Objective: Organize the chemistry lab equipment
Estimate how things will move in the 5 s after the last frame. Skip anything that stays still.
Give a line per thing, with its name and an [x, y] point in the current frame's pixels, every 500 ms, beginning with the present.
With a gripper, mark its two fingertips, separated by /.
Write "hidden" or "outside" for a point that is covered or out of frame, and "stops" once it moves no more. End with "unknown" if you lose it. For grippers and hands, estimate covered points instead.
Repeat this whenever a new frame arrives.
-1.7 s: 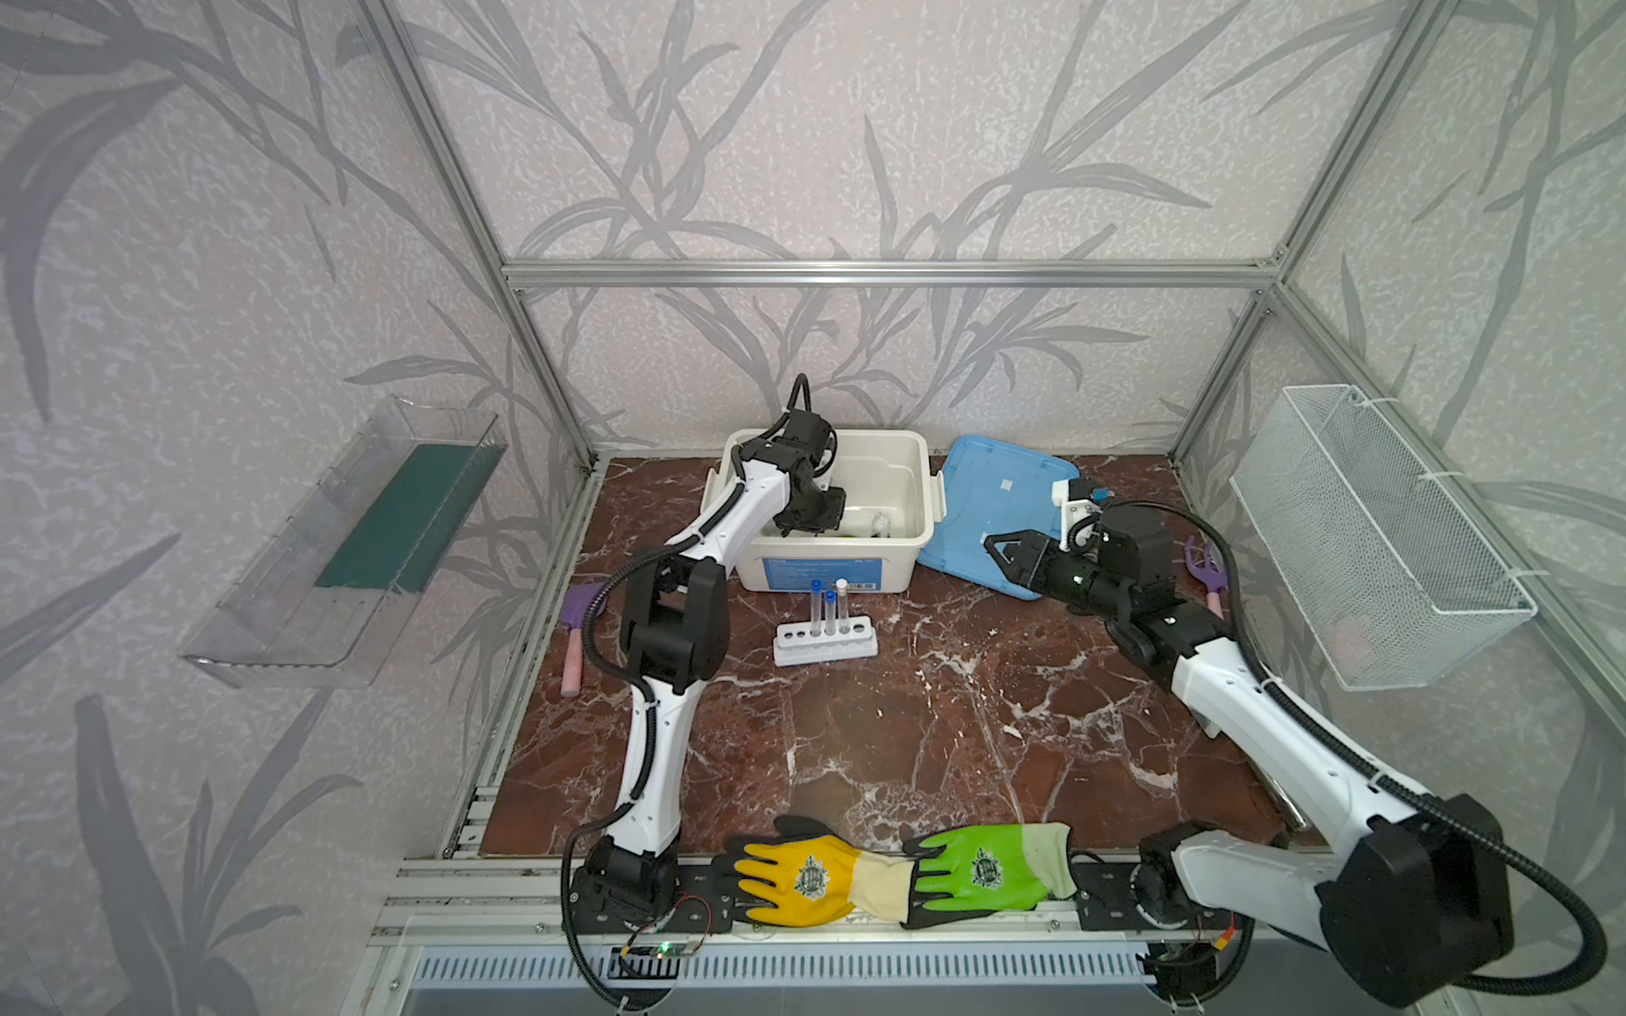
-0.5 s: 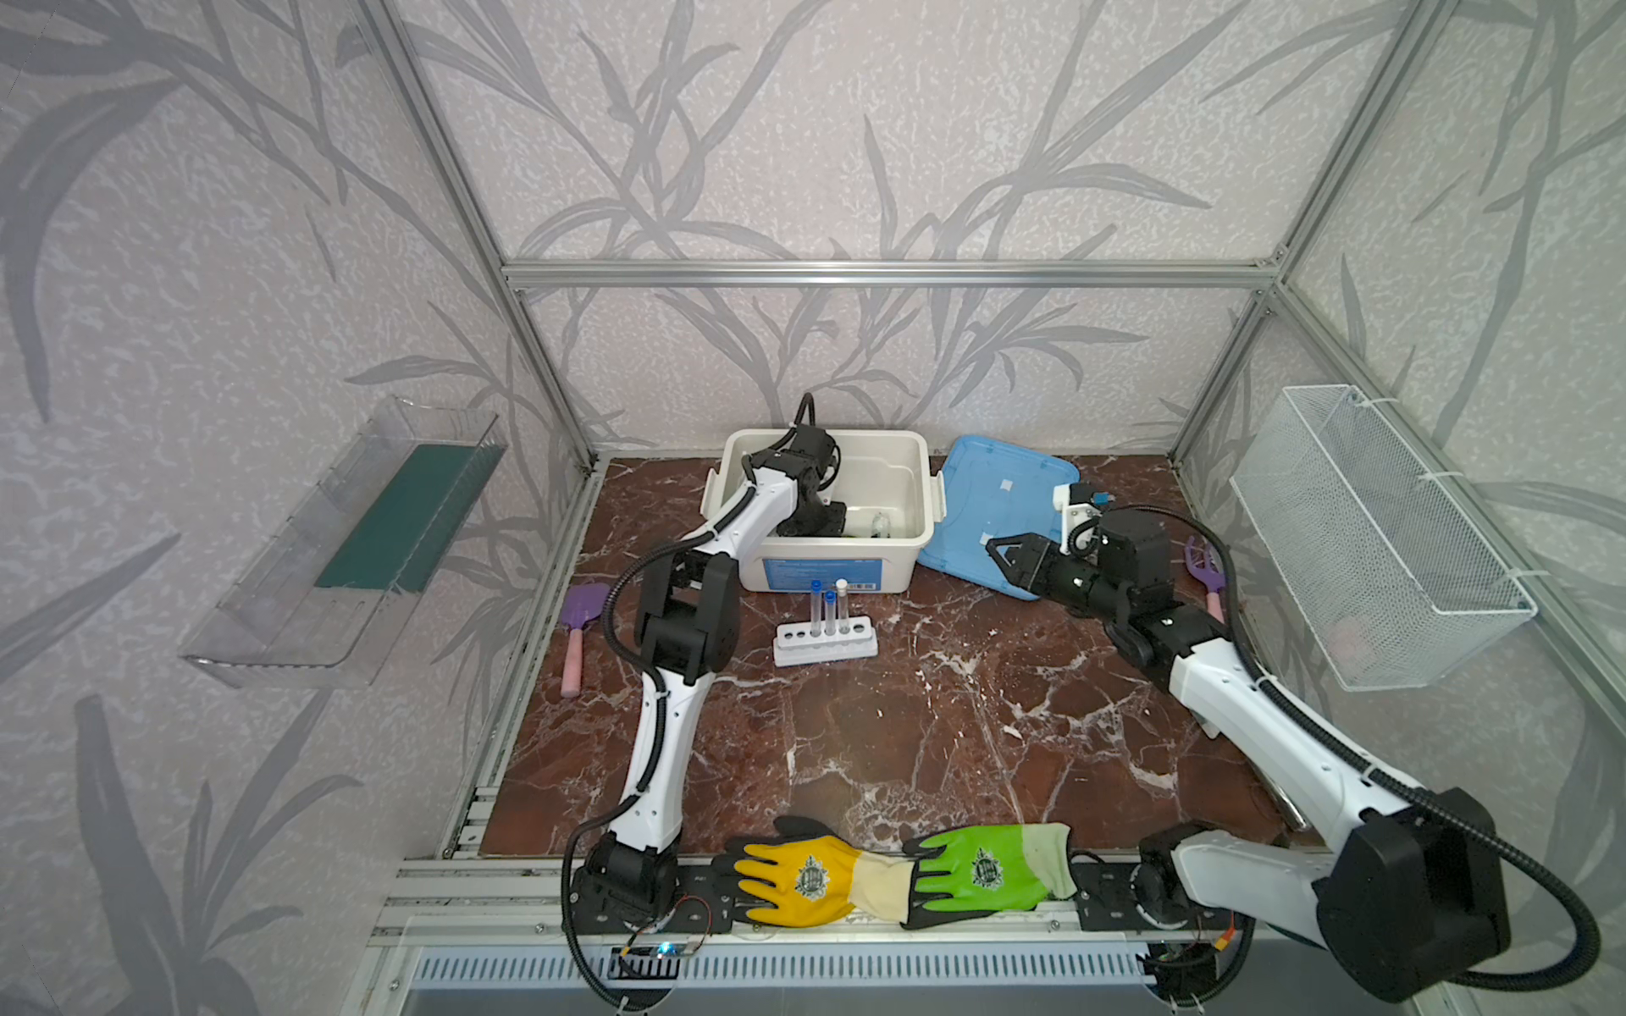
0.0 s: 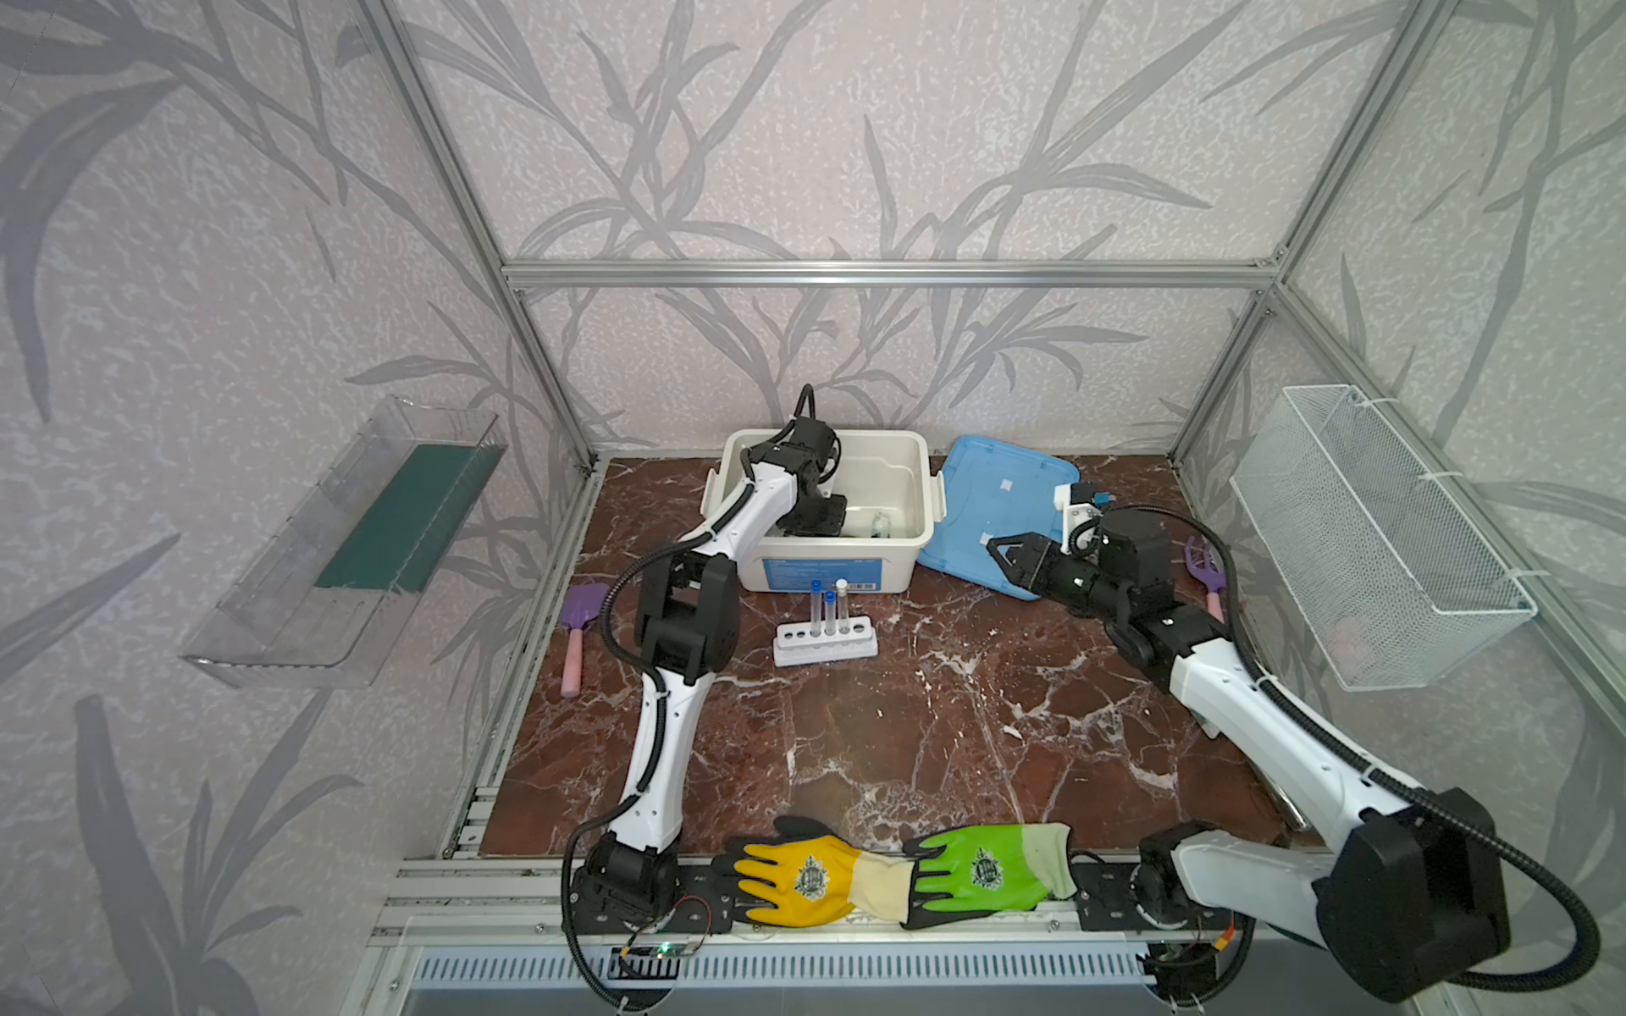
blue plastic lid: [999, 516] [999, 516] [999, 516] [999, 516] [999, 516] [999, 516] [999, 516] [999, 516] [1006, 517] [1022, 524] [1047, 510]
robot's left gripper: [820, 530]/[837, 532] [829, 496]/[848, 500] [814, 446]/[836, 452] [747, 483]/[773, 490] [713, 524]/[744, 529] [706, 540]/[736, 544] [710, 547]/[740, 550] [707, 547]/[737, 550] [711, 543]/[740, 546] [725, 546]/[752, 550] [746, 544]/[771, 548]
robot's right gripper: [990, 544]/[1007, 552] [1003, 548]/[1023, 556] [1033, 555]/[1065, 567] [1046, 559]/[1081, 571] [1049, 551]/[1075, 560] [1048, 547]/[1070, 554] [1054, 550]/[1069, 555] [1056, 556]/[1059, 557] [1067, 557]/[1069, 557] [1091, 559]/[1092, 560] [1138, 546]/[1140, 546]

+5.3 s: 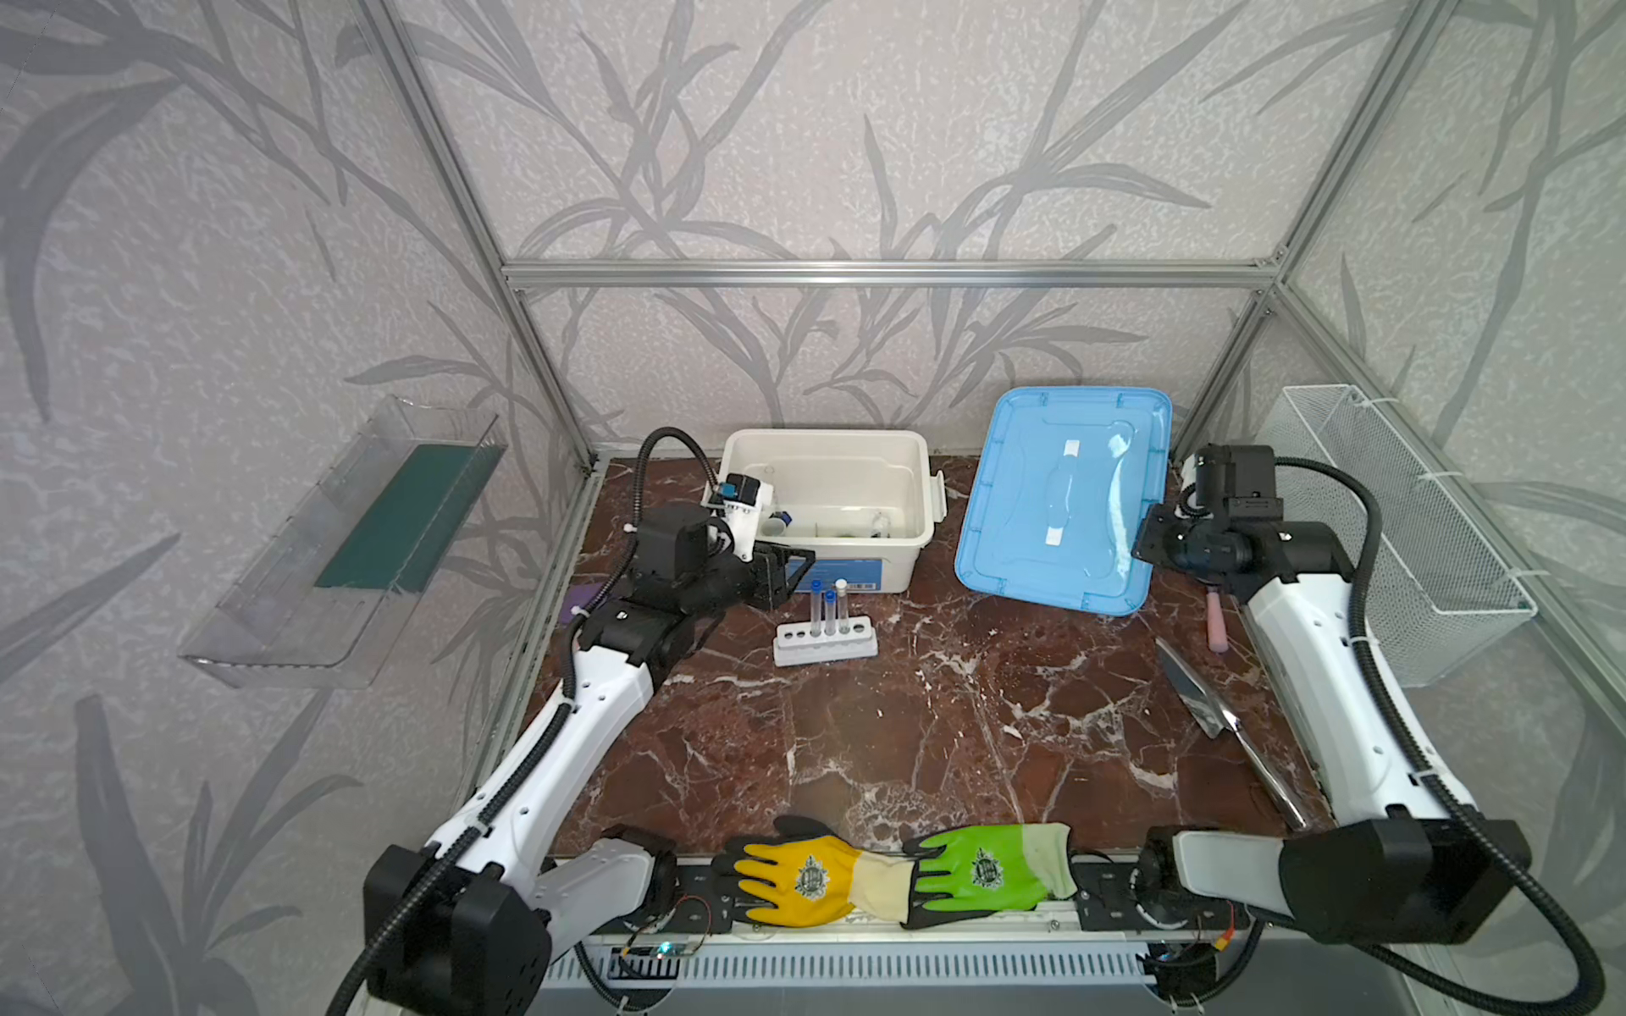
blue plastic lid: [1065, 498] [1067, 470] [1050, 471] [1035, 475] [1016, 481] [984, 466] [936, 439] [847, 394] [804, 389] [814, 420] [832, 436]
robot's left gripper: [792, 551]/[814, 556] [878, 515]/[903, 526] [932, 487]/[950, 499] [953, 491]/[969, 501] [959, 498]/[967, 503] [949, 502]/[957, 508] [884, 462]/[898, 472] [789, 419]/[805, 432] [764, 395]/[774, 412] [788, 412]/[791, 428] [811, 431]/[812, 446]
robot's right gripper: [1151, 539]/[1152, 540] [1165, 516]/[1166, 517] [1155, 519]/[1157, 519] [1142, 520]/[1143, 521] [1117, 524]/[1119, 525] [1101, 520]/[1123, 522] [1097, 513]/[1129, 516] [1058, 501]/[1097, 506] [1005, 448]/[1032, 472] [983, 390]/[985, 431] [949, 392]/[949, 439]

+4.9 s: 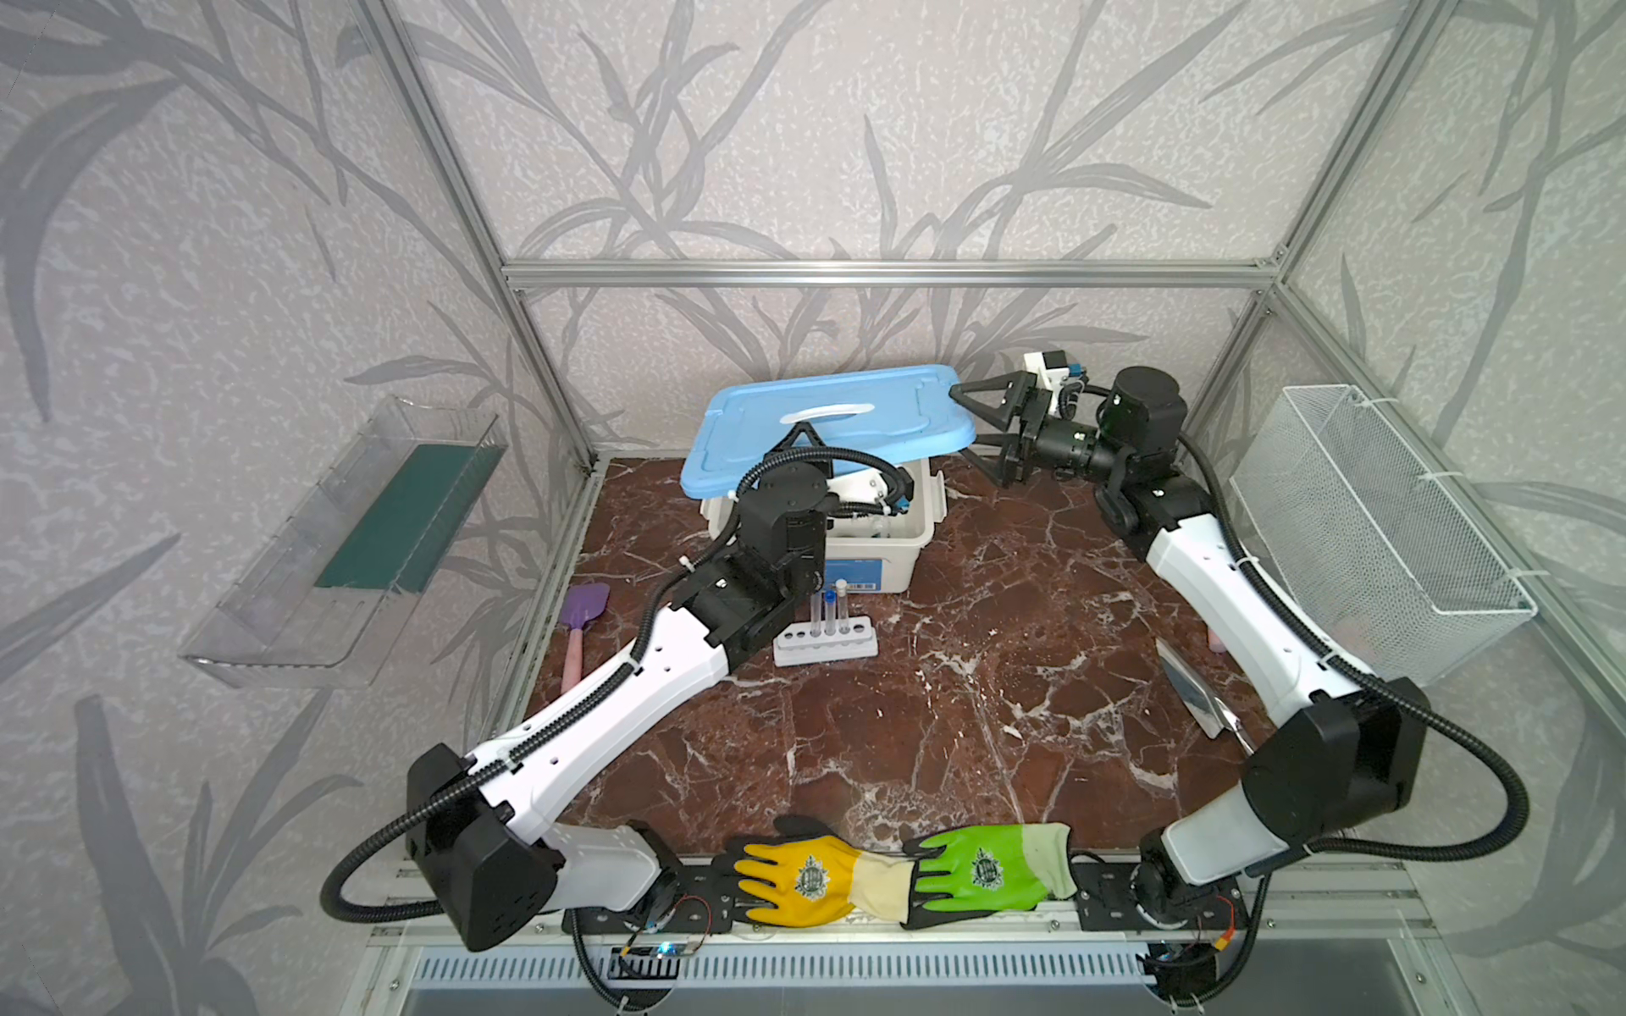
blue plastic lid: [828, 432] [843, 449] [846, 446] [846, 439] [846, 427] [854, 412] [863, 418] [837, 442] [820, 456] [817, 465] [817, 471]
robot's left gripper: [805, 426]/[806, 442] [827, 447]/[826, 462] [827, 452]/[827, 466] [839, 457]/[834, 489] [856, 463]/[856, 500] [861, 490]/[873, 530] [725, 441]/[776, 466] [648, 450]/[697, 447] [647, 466]/[691, 456] stops
robot's right gripper: [952, 392]/[953, 438] [941, 398]/[942, 439] [939, 405]/[938, 428] [939, 410]/[938, 419] [940, 403]/[939, 410] [938, 387]/[938, 393] [948, 393]/[947, 399] [922, 412]/[922, 418] [890, 424]/[890, 428] [887, 432]/[887, 437] [892, 442]/[893, 447]

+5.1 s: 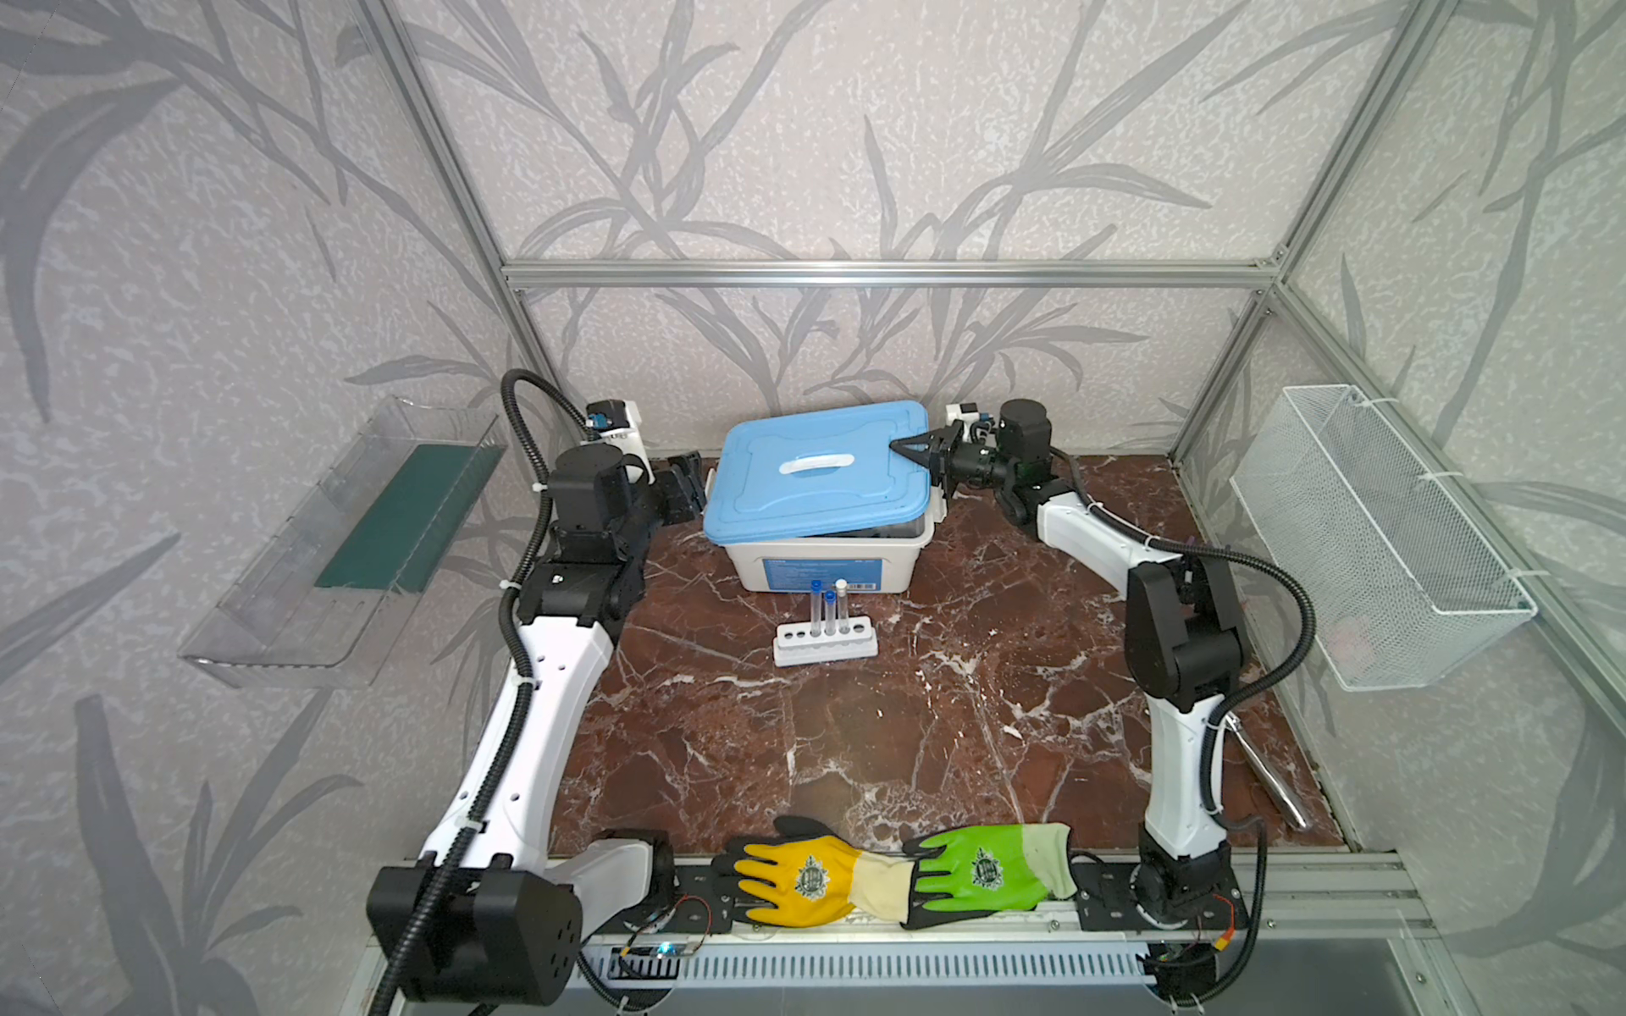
robot's left gripper: [651, 465]/[693, 455] [655, 469]/[696, 460] [662, 472]/[702, 463] [665, 473]/[704, 465] [667, 475]/[707, 468] [670, 476]/[709, 469] [678, 479]/[717, 472] [681, 475]/[720, 469] [688, 476]/[727, 473] [739, 484]/[779, 489] [767, 475]/[804, 482]
robot's right gripper: [893, 442]/[893, 448] [900, 448]/[901, 457] [907, 457]/[908, 466] [913, 462]/[914, 471] [920, 459]/[922, 472] [923, 466]/[926, 479] [924, 468]/[928, 481] [929, 471]/[933, 482] [931, 479]/[938, 493] [932, 470]/[951, 494] [946, 480]/[983, 498]

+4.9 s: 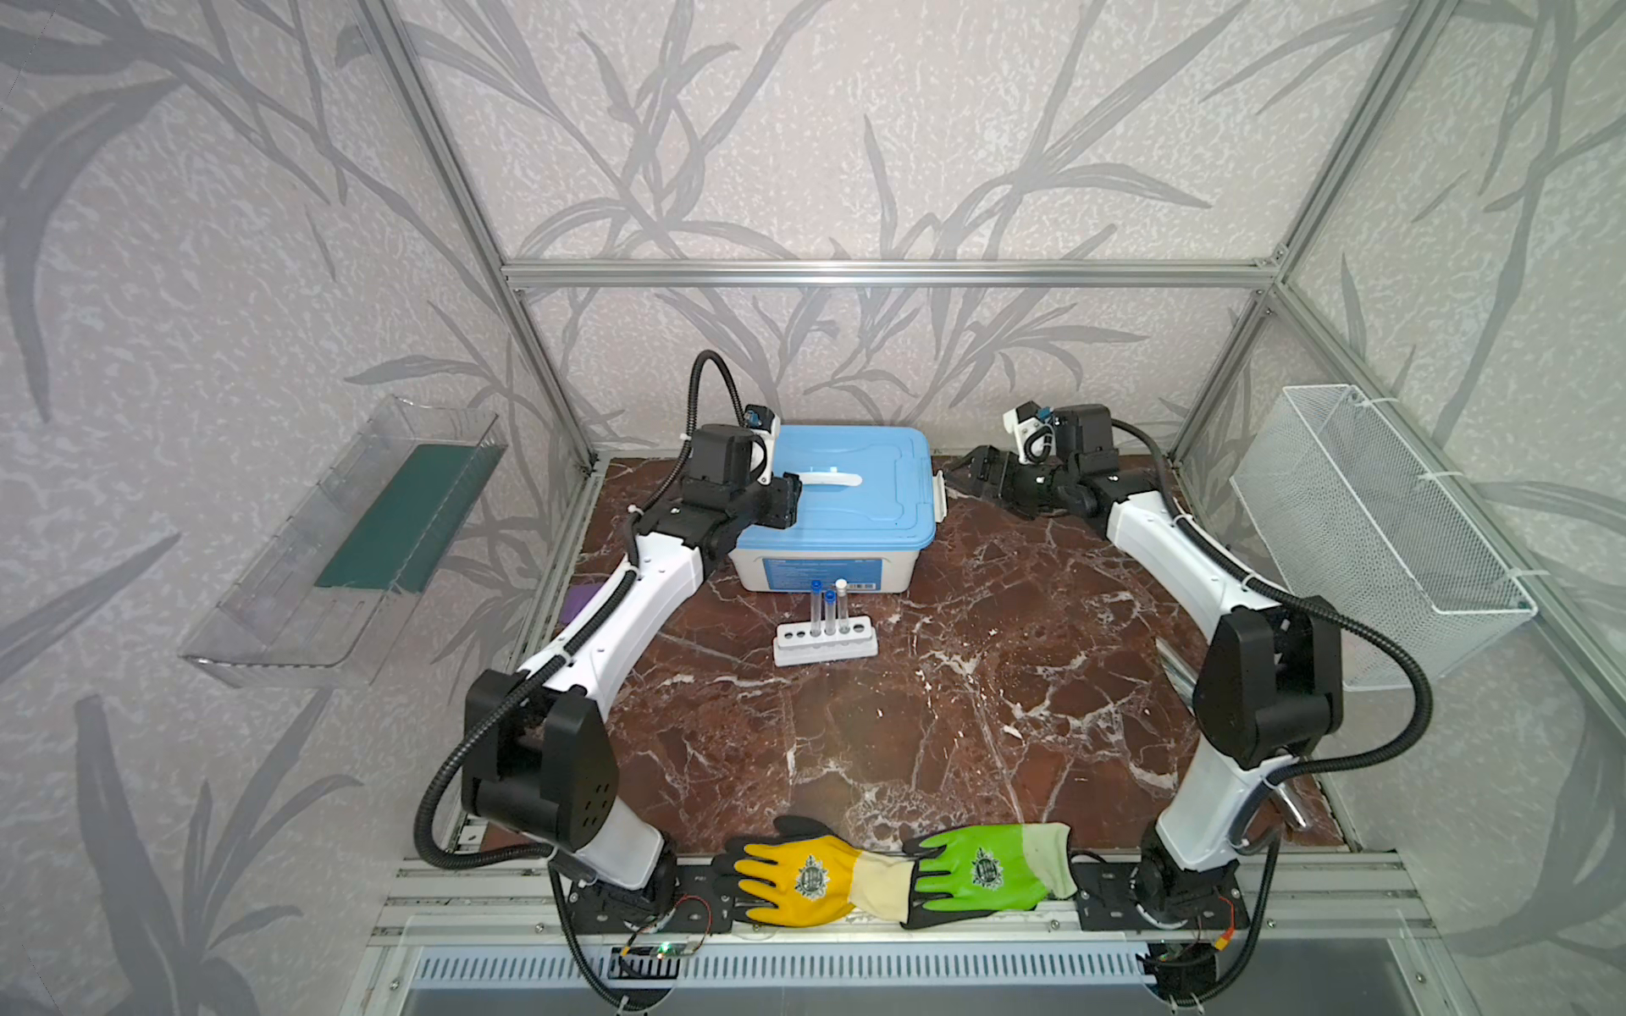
robot's left gripper: [762, 480]/[800, 486] [780, 486]/[815, 494] [786, 492]/[820, 500] stops
robot's right gripper: [945, 473]/[982, 492] [949, 485]/[981, 505] [939, 479]/[961, 503] [915, 484]/[934, 508] [910, 480]/[927, 502] [911, 491]/[928, 505] stops

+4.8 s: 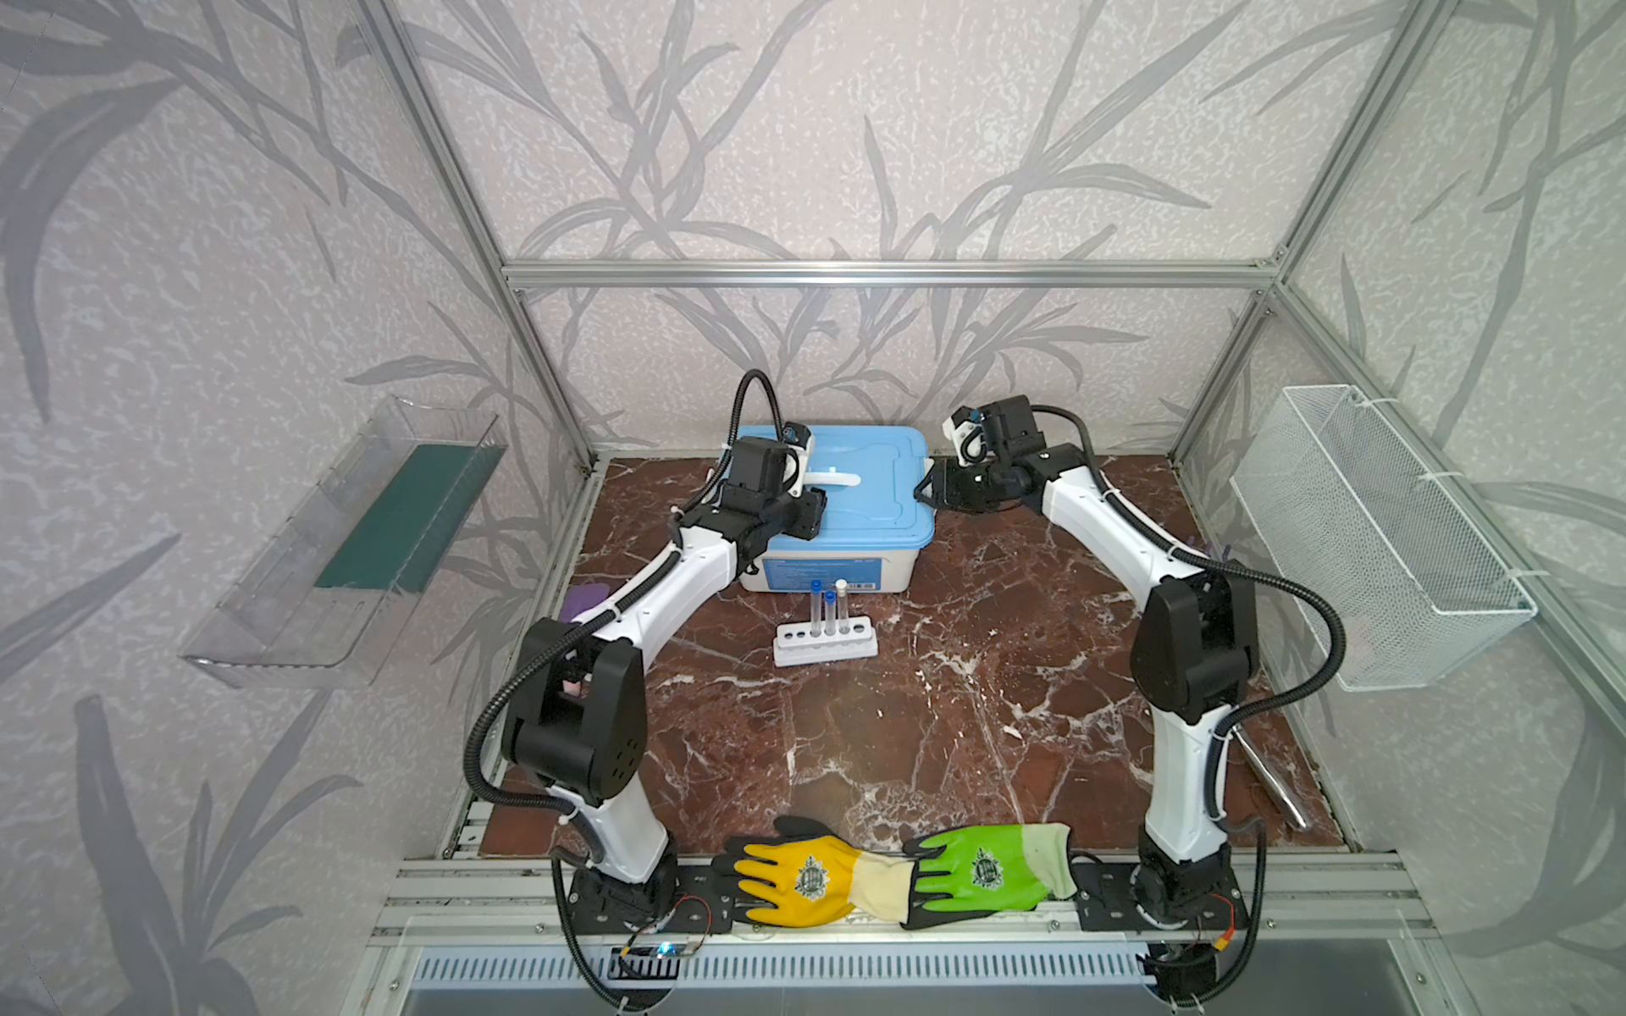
robot's left gripper: [794, 494]/[825, 501] [794, 494]/[825, 501] [794, 494]/[826, 501] [792, 493]/[827, 501] [758, 465]/[800, 469] [677, 488]/[714, 471] [683, 512]/[715, 490] [696, 509]/[725, 488] [706, 506]/[729, 486] stops
robot's right gripper: [913, 493]/[932, 497] [915, 493]/[931, 496] [914, 491]/[930, 493] [910, 483]/[930, 485] [909, 483]/[933, 483] [834, 495]/[865, 479] [814, 519]/[852, 494] stops

